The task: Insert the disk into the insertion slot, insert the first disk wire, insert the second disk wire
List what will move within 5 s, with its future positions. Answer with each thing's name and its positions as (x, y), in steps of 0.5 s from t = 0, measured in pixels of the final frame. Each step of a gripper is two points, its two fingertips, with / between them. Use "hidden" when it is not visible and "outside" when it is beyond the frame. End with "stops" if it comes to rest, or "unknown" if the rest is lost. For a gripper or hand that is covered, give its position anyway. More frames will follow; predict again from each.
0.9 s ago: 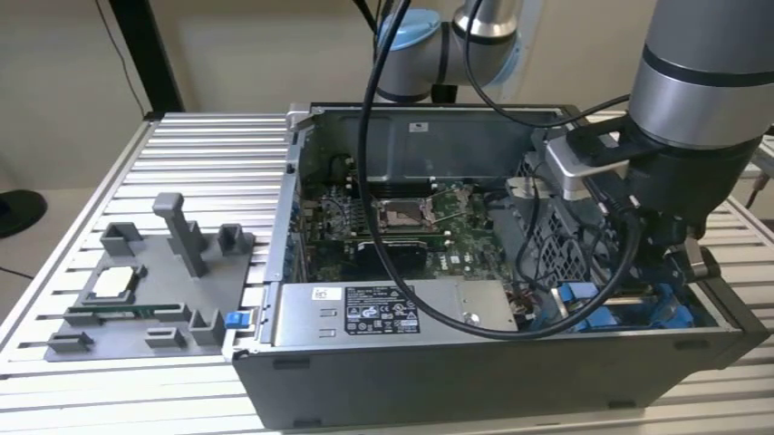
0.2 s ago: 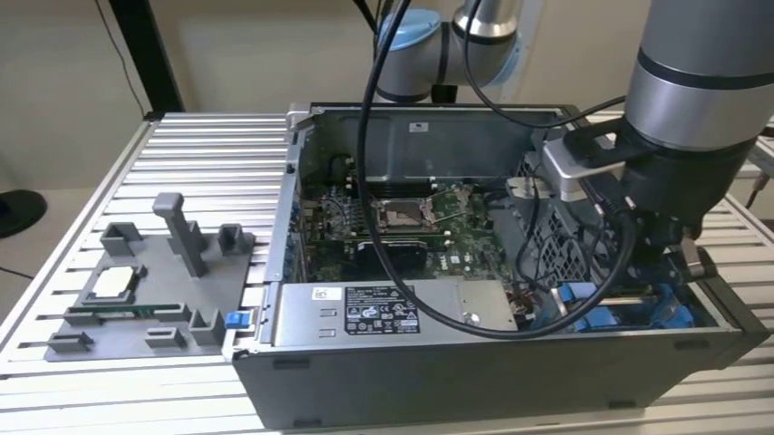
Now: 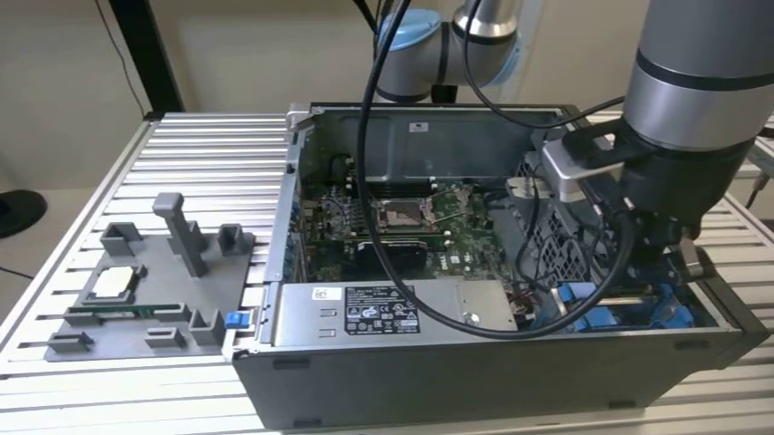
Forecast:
gripper: (631, 274)/(631, 274) (631, 274)/(631, 274) (630, 275)/(630, 275) (630, 276)/(630, 276) (628, 278)/(628, 278) (626, 281)/(626, 281) (607, 242)/(653, 311) (609, 239)/(655, 309) (611, 235)/(659, 305) (617, 225)/(667, 295) (626, 211)/(679, 282)

